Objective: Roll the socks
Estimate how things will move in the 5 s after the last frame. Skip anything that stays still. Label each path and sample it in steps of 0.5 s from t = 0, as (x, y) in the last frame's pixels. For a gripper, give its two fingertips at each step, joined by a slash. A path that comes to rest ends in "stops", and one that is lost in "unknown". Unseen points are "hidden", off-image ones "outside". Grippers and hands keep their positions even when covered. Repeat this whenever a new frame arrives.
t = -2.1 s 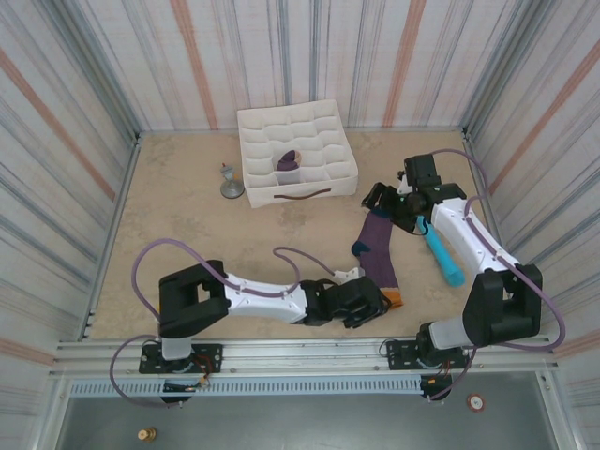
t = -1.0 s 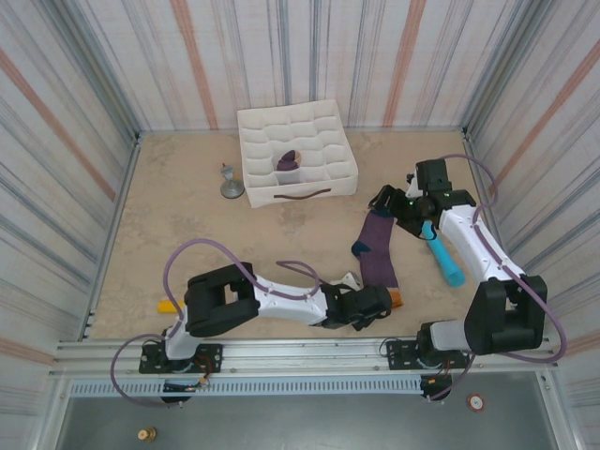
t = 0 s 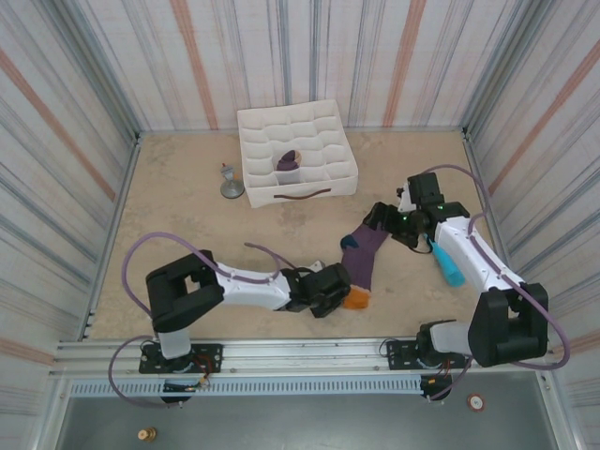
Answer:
purple sock with orange cuff: (361, 259) (349, 259) (337, 259) (324, 259) (324, 259) (323, 257) (318, 252) (314, 247) stops
robot's left gripper: (341, 298)/(342, 298) (298, 288)/(299, 288) (272, 287)/(282, 283) (273, 306)/(291, 294) (282, 298)/(290, 288) (281, 287)/(282, 286) (272, 280)/(276, 273) (270, 291)/(281, 276) (284, 288)/(289, 280) (282, 284)/(283, 283) (283, 284)/(284, 282)
robot's right gripper: (364, 222)/(391, 235) (335, 254)/(364, 254) (320, 275)/(348, 264) (316, 283)/(344, 268) (320, 285)/(348, 271) (314, 261)/(341, 253) (306, 244)/(333, 236) (307, 272)/(333, 258) (313, 281)/(339, 265) (308, 299)/(325, 277) (290, 300)/(303, 275)

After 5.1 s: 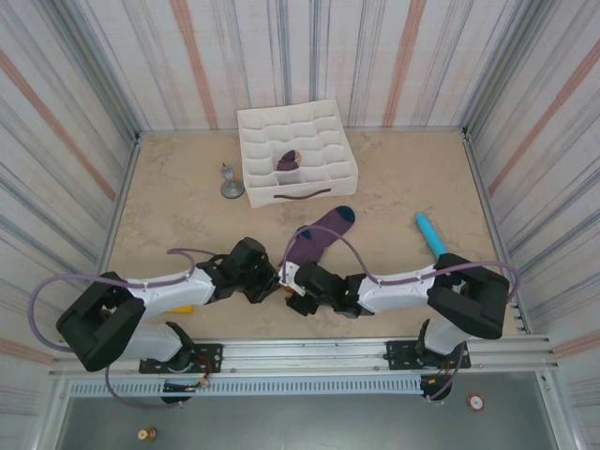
purple sock with orange cuff: (313, 245) (312, 246) (311, 245) (310, 244) (312, 241) (316, 235) (321, 232) (327, 229) (332, 226) stops
robot's left gripper: (282, 284)/(283, 283) (279, 286)/(280, 285) (273, 280)/(274, 278) (273, 283)/(274, 282) (272, 284)/(273, 282) (265, 278)/(277, 259) (267, 263)/(278, 248) (270, 262)/(280, 253) (278, 264)/(288, 256) (294, 252)/(301, 247) (300, 249)/(302, 246)
robot's right gripper: (288, 298)/(300, 274) (286, 291)/(296, 270) (282, 292)/(293, 266) (277, 295)/(286, 270) (280, 286)/(281, 281) (283, 275)/(284, 274) (287, 266)/(287, 265) (299, 257)/(299, 257) (308, 256)/(309, 256) stops

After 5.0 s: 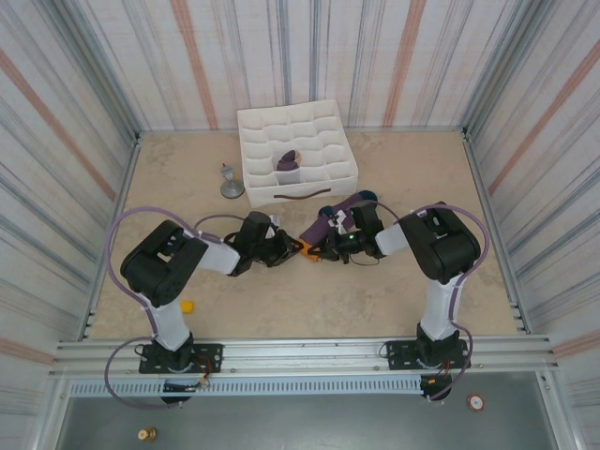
purple sock with orange cuff: (335, 224) (330, 225) (319, 233) (317, 236) (314, 238) (313, 240) (314, 239) (321, 236) (330, 236) (337, 238) (340, 237)
robot's left gripper: (300, 249)/(303, 246) (294, 252)/(295, 251) (280, 259)/(281, 258) (277, 263)/(278, 262) (277, 265)/(278, 264) (275, 266)/(276, 265) (274, 266)/(277, 262) (267, 269)/(280, 253) (267, 268)/(280, 252) (268, 267)/(281, 253) (291, 259)/(302, 250)
robot's right gripper: (310, 252)/(310, 252) (312, 247)/(323, 253) (291, 271)/(307, 256) (288, 287)/(298, 266) (283, 283)/(289, 265) (286, 274)/(286, 273) (288, 271)/(289, 270) (293, 270)/(294, 269) (303, 265)/(304, 265) (311, 266)/(312, 267) (317, 264)/(318, 264)

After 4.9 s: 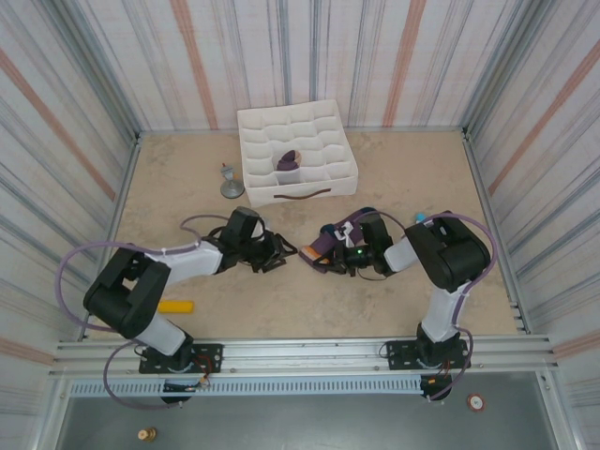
purple sock with orange cuff: (339, 237) (343, 236) (344, 236) (345, 235) (315, 232) (292, 248) (290, 254) (295, 254) (297, 254) (298, 252) (300, 247)
robot's left gripper: (286, 261)/(296, 251) (303, 259)/(312, 253) (306, 254)/(313, 250) (310, 250)/(311, 249) (280, 242)/(281, 242) (257, 266)/(258, 265) (259, 277)/(260, 276) (266, 279)/(267, 279) (268, 280)/(269, 279) (270, 279)/(271, 279) (267, 273)/(276, 267)
robot's right gripper: (316, 265)/(317, 266) (318, 262)/(319, 263) (318, 261)/(319, 262) (319, 258)/(322, 262) (321, 252)/(330, 258) (311, 238)/(323, 244) (295, 270)/(313, 258) (288, 300)/(300, 275) (277, 300)/(285, 277) (277, 294)/(283, 277) (280, 282)/(282, 279)

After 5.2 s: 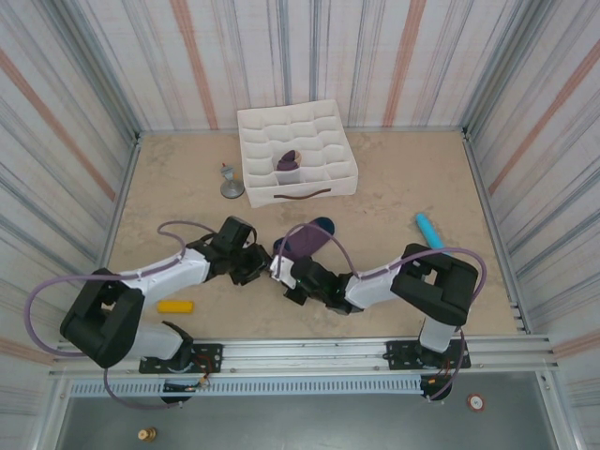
purple sock with orange cuff: (301, 246) (307, 237) (311, 234) (313, 232) (313, 233) (313, 235) (313, 238) (309, 242) (304, 247) (303, 248) (306, 244)
robot's left gripper: (260, 274)/(275, 264) (252, 275)/(268, 262) (262, 270)/(276, 259) (278, 257)/(289, 249) (284, 250)/(291, 245) (289, 246)/(291, 244) (282, 252)/(284, 250) (276, 258)/(278, 257) (273, 264)/(276, 262) (273, 265)/(275, 263) (261, 266)/(275, 255)
robot's right gripper: (281, 277)/(282, 274) (287, 265)/(289, 263) (297, 257)/(299, 256) (299, 255)/(300, 256) (300, 254)/(301, 255) (301, 251)/(306, 254) (297, 254)/(310, 249) (285, 284)/(297, 265) (281, 283)/(289, 265) (283, 272)/(285, 268) (284, 266)/(286, 263)

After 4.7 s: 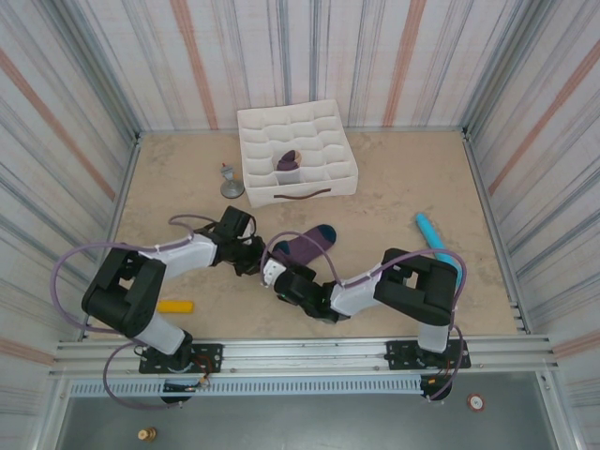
purple sock with orange cuff: (303, 248) (307, 241) (308, 233) (309, 230) (310, 226) (311, 225) (312, 224) (309, 229) (305, 237) (301, 245) (295, 244)
robot's left gripper: (269, 267)/(276, 262) (259, 265)/(274, 252) (260, 260)/(274, 247) (264, 260)/(277, 248) (280, 256)/(292, 246) (286, 244)/(295, 237) (293, 238)/(294, 237) (287, 243)/(289, 241) (279, 252)/(281, 250) (277, 259)/(278, 257) (271, 259)/(275, 256)
robot's right gripper: (283, 271)/(285, 268) (284, 264)/(286, 261) (291, 254)/(293, 252) (295, 250)/(297, 249) (302, 245)/(303, 246) (302, 245)/(304, 246) (303, 244)/(306, 246) (300, 247)/(315, 245) (285, 272)/(300, 253) (283, 280)/(293, 260) (283, 269)/(287, 261)

